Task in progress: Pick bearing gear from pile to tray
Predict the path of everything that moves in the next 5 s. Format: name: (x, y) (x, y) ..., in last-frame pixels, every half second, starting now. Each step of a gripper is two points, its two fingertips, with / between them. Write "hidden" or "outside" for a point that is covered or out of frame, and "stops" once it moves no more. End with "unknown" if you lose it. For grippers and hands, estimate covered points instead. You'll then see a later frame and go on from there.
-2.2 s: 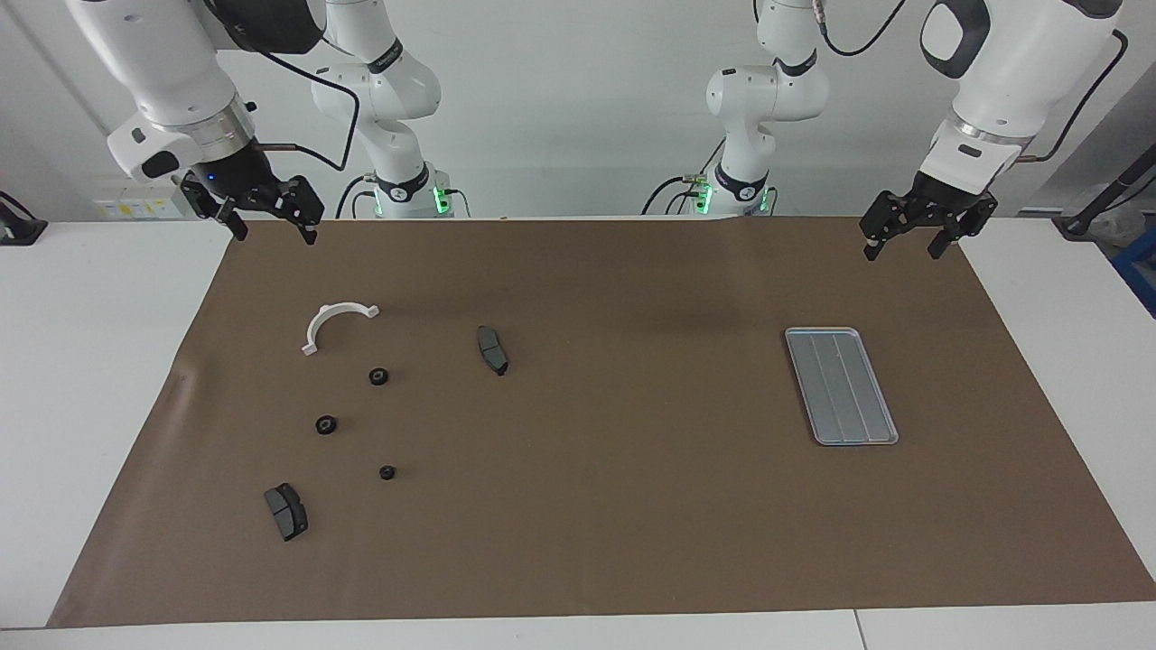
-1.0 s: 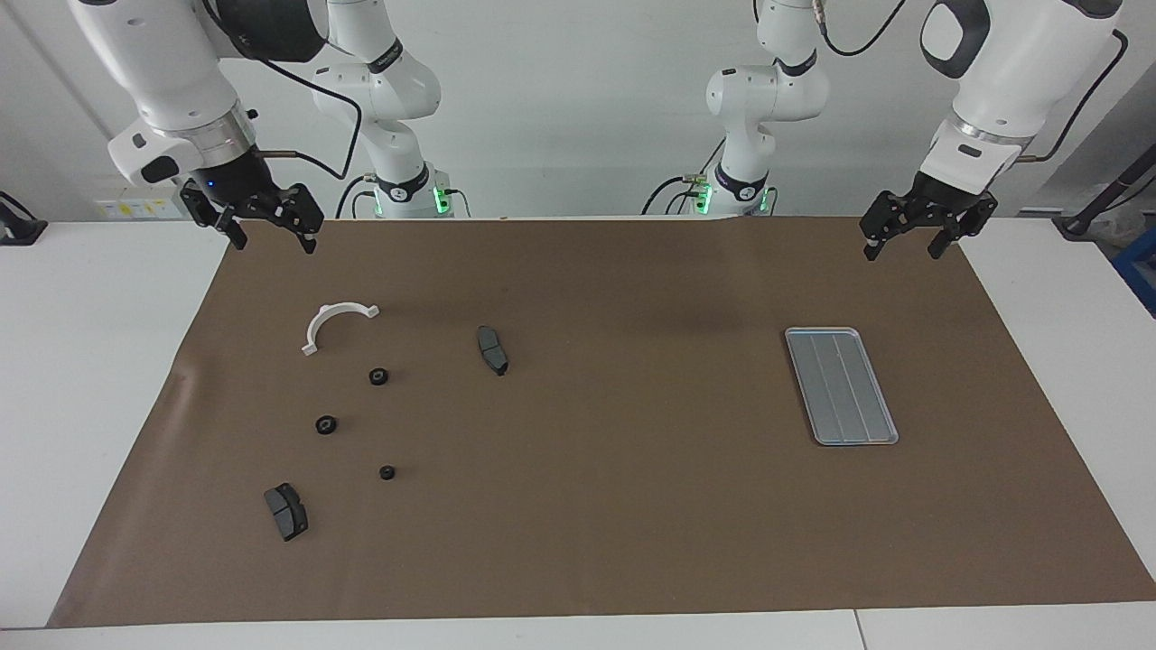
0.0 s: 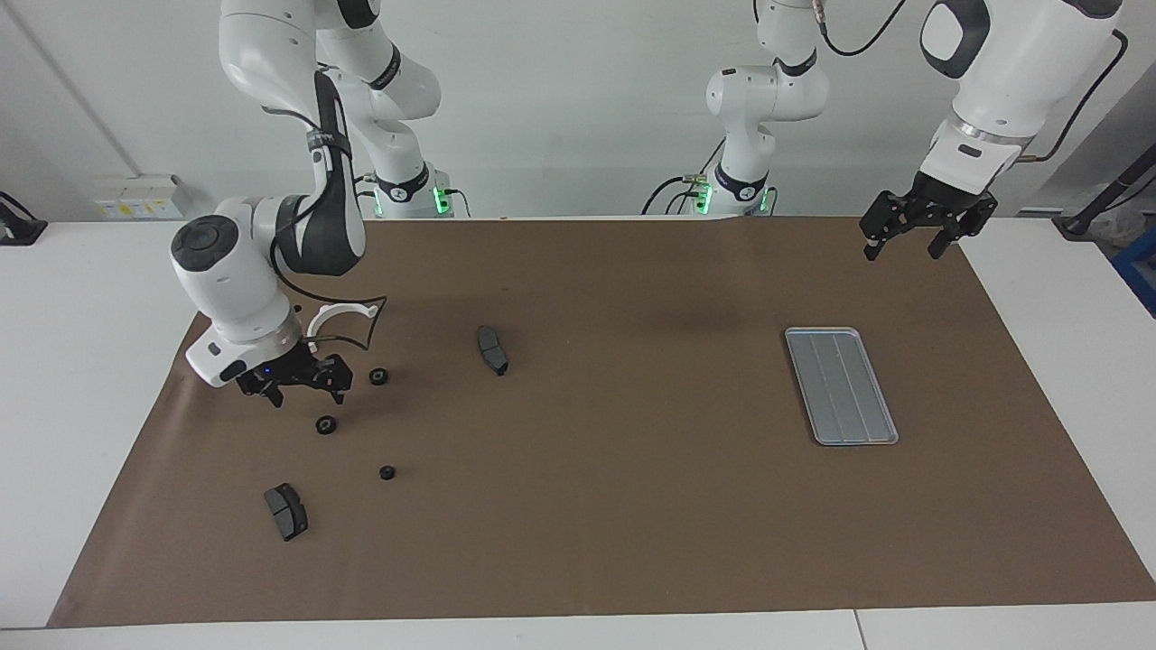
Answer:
black bearing gear: (325, 424) (325, 424) (325, 424) (325, 424) (325, 424) (326, 415) (409, 389) (521, 361) (589, 358) (598, 361) (600, 365)
robot's left gripper: (874, 255)/(934, 252) (874, 255)/(934, 252) (874, 255)/(934, 252) (874, 255)/(934, 252) (874, 255)/(934, 252) (874, 255)/(934, 252) (874, 255)/(934, 252) (874, 255)/(934, 252) (868, 255)/(929, 253) (865, 255)/(926, 253) (849, 259)/(908, 256)
robot's right gripper: (280, 401)/(337, 399) (292, 420)/(346, 414) (300, 422)/(348, 417) (303, 427)/(345, 422) (312, 428)/(336, 425) (313, 424)/(333, 422) (397, 378)/(417, 380) (518, 359)/(537, 362) (583, 358)/(601, 361) (590, 359)/(609, 364) (558, 358)/(603, 370)

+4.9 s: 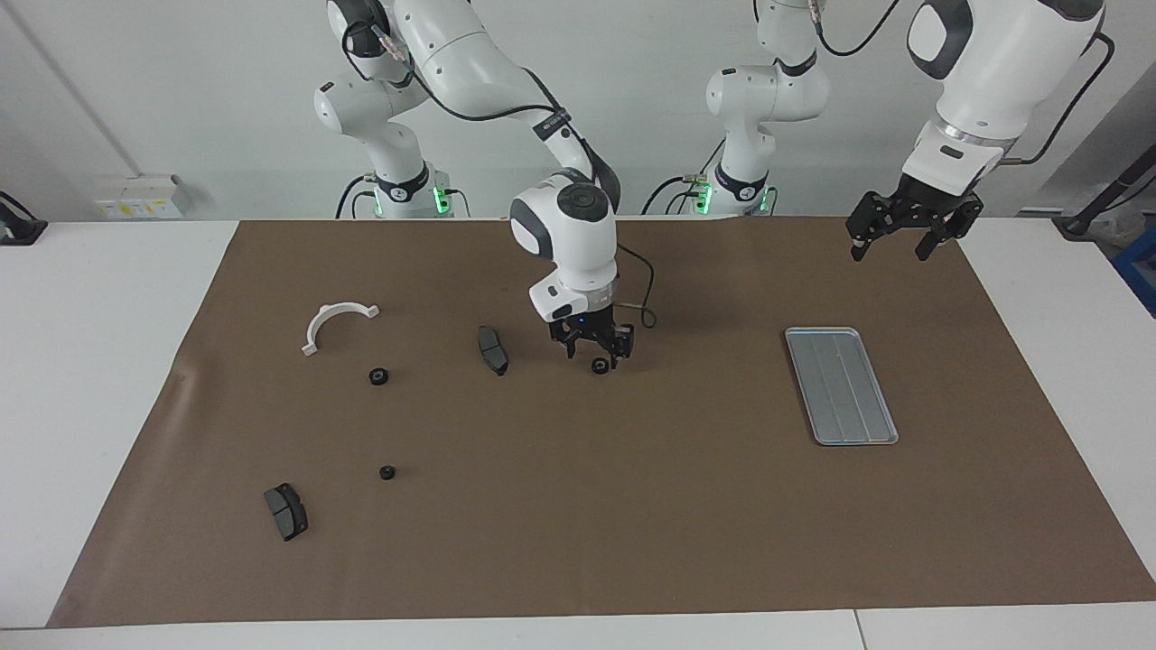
black bearing gear: (600, 365) (600, 365) (600, 365) (600, 365) (600, 365) (600, 365) (600, 365) (604, 368) (651, 376) (782, 379) (850, 372)
black bearing gear: (378, 376) (378, 376) (378, 376) (378, 376) (378, 376) (378, 376) (378, 376) (376, 376) (377, 373) (418, 357) (523, 353)
robot's left gripper: (860, 256)/(920, 254) (762, 278)/(817, 270) (645, 330)/(698, 321) (586, 367)/(634, 357) (572, 369)/(618, 361) (572, 367)/(611, 361) (581, 368)/(608, 364) (588, 367)/(605, 365) (639, 392)/(656, 387) (776, 378)/(795, 375) (851, 369)/(870, 370)
robot's right gripper: (574, 357)/(612, 367) (451, 366)/(504, 378) (350, 384)/(405, 383) (342, 384)/(393, 370) (354, 382)/(399, 369) (360, 384)/(394, 374) (361, 385)/(391, 376) (365, 385)/(385, 379) (365, 381)/(384, 377) (401, 361)/(421, 359) (518, 355)/(537, 357)

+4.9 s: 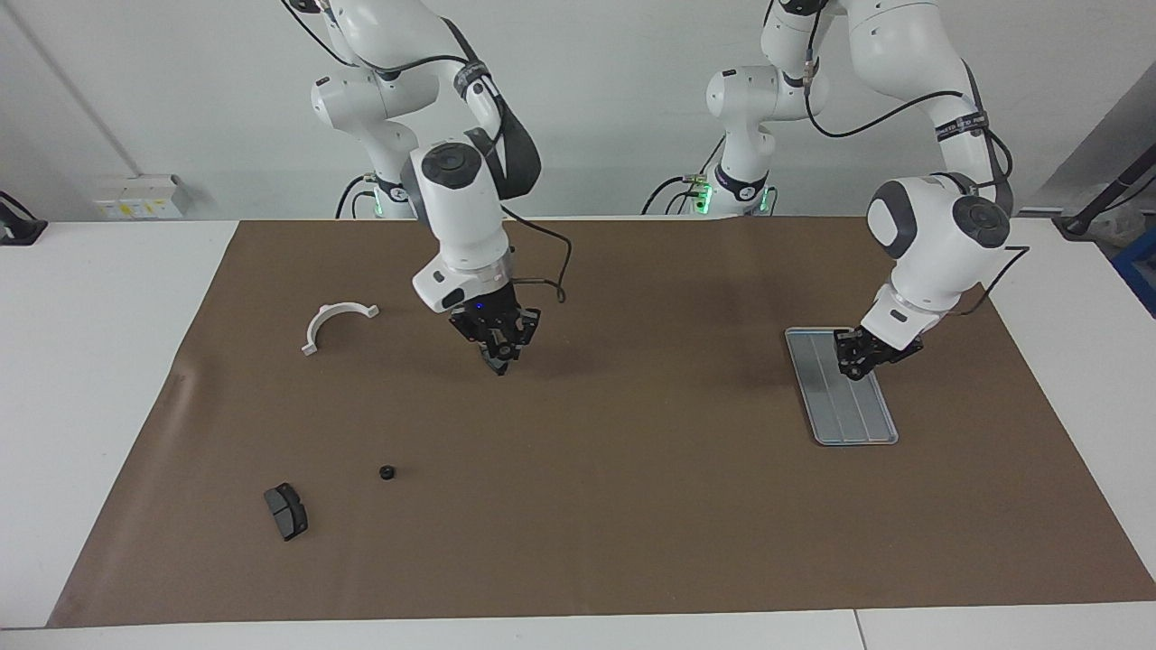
black bearing gear: (506, 352) (570, 355) (611, 366) (603, 376) (603, 376) (603, 376) (603, 376) (603, 376) (602, 376) (600, 376) (618, 386)
robot's left gripper: (845, 370)/(864, 371) (835, 371)/(854, 372) (823, 370)/(873, 373) (784, 375)/(833, 371) (699, 367)/(746, 358) (600, 364)/(646, 357) (581, 376)/(622, 371) (587, 377)/(619, 375) (582, 371)/(611, 370) (586, 370)/(607, 370) (599, 374)/(610, 373)
robot's right gripper: (494, 355)/(513, 356) (565, 357)/(583, 360) (602, 369)/(619, 373) (588, 374)/(617, 380) (453, 391)/(506, 400) (339, 427)/(397, 429) (351, 467)/(407, 468) (355, 471)/(407, 472) (369, 471)/(402, 472) (383, 472)/(396, 472) (375, 463)/(389, 464)

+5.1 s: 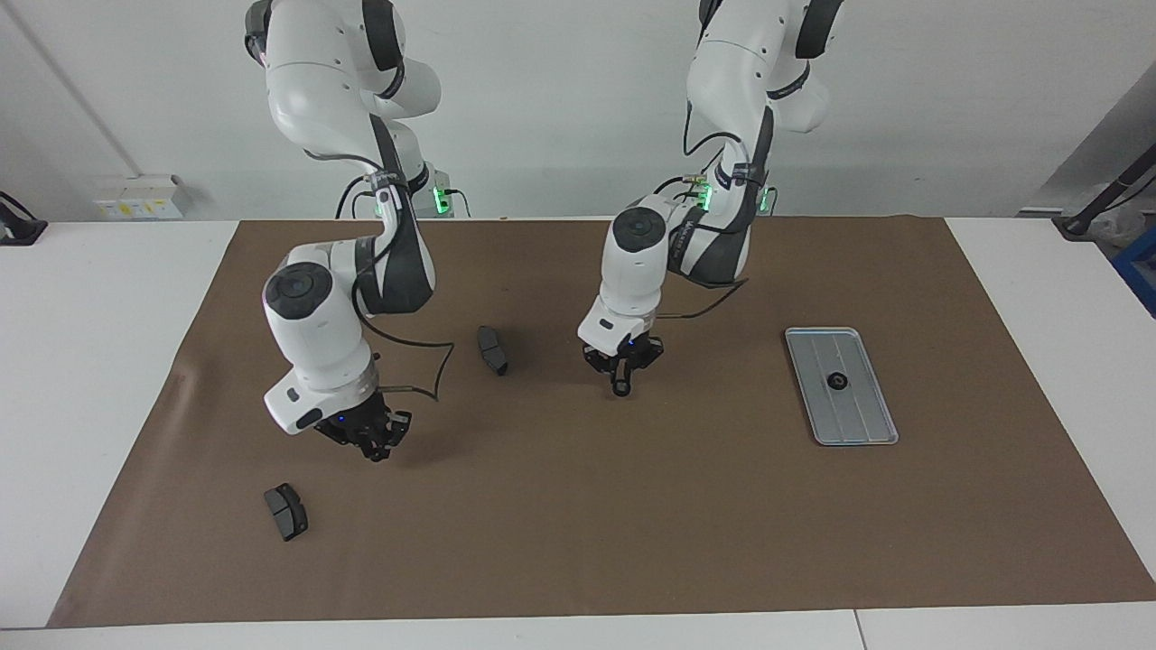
black bearing gear: (621, 388) (736, 401) (827, 393) (824, 385) (821, 379) stops
small black bearing gear: (378, 455) (439, 394) (541, 372) (575, 374) (605, 376) stops
robot's left gripper: (612, 381)/(623, 379) (724, 392)/(735, 389) (828, 382)/(841, 382) (821, 370)/(832, 370) (814, 371)/(825, 371) (801, 370)/(838, 371) (731, 373)/(774, 370) (624, 366)/(663, 363) (595, 382)/(626, 379) (590, 380)/(619, 378) (586, 376)/(614, 374)
robot's right gripper: (370, 453)/(385, 454) (429, 391)/(444, 393) (540, 367)/(553, 370) (594, 366)/(606, 370) (599, 376)/(612, 379) (564, 376)/(611, 388) (431, 380)/(487, 391) (342, 337)/(404, 346) (278, 288)/(343, 293) (250, 272)/(315, 273) (231, 249)/(298, 250)

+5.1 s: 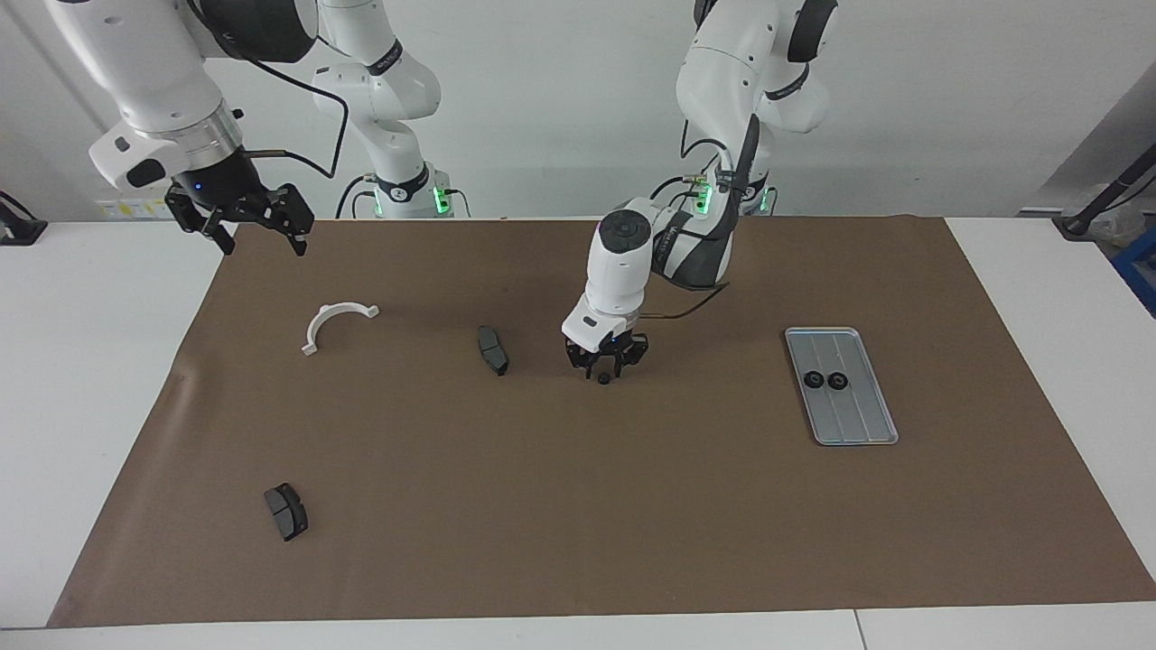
small black bearing gear: (603, 377) (603, 377) (603, 377) (603, 377) (620, 384) (706, 386) (793, 366) (839, 349) (851, 348) stops
robot's left gripper: (586, 376)/(614, 375) (587, 378)/(613, 377) (591, 378)/(610, 378) (595, 379)/(607, 378) (600, 379)/(612, 379) (708, 396)/(721, 394) (792, 365)/(805, 366) (840, 347)/(853, 351) (849, 339)/(868, 346) (833, 340)/(880, 352) (830, 292)/(884, 298)

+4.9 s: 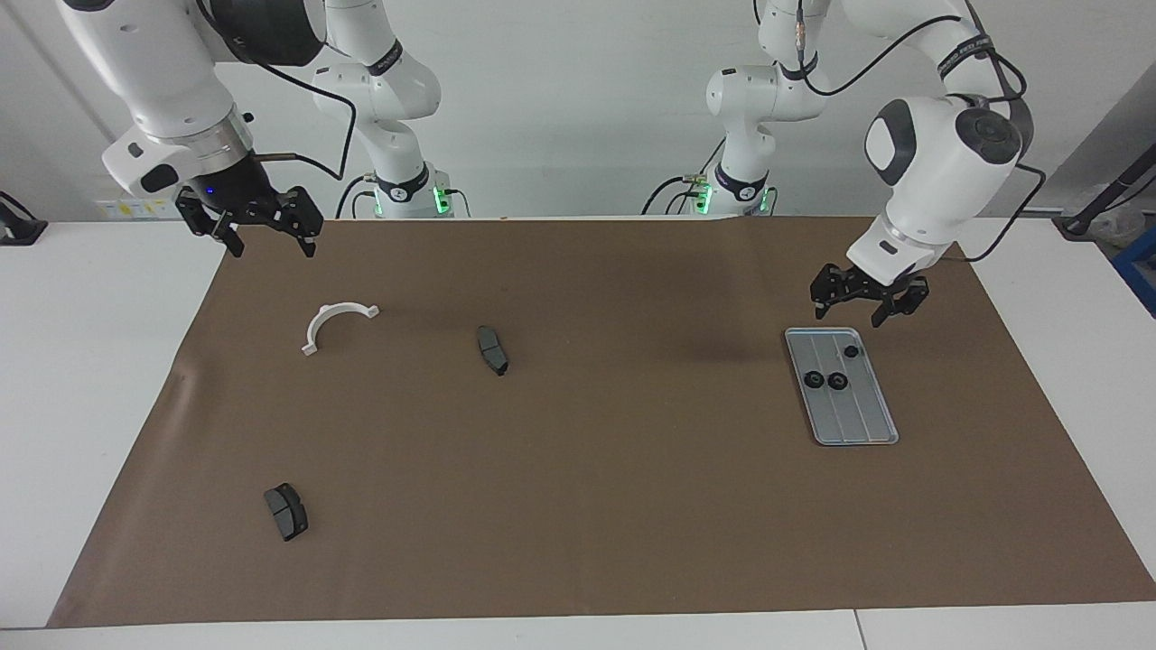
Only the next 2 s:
robot's left gripper: (823, 315)/(875, 322) (864, 218)/(927, 224) (874, 229)/(936, 231) stops

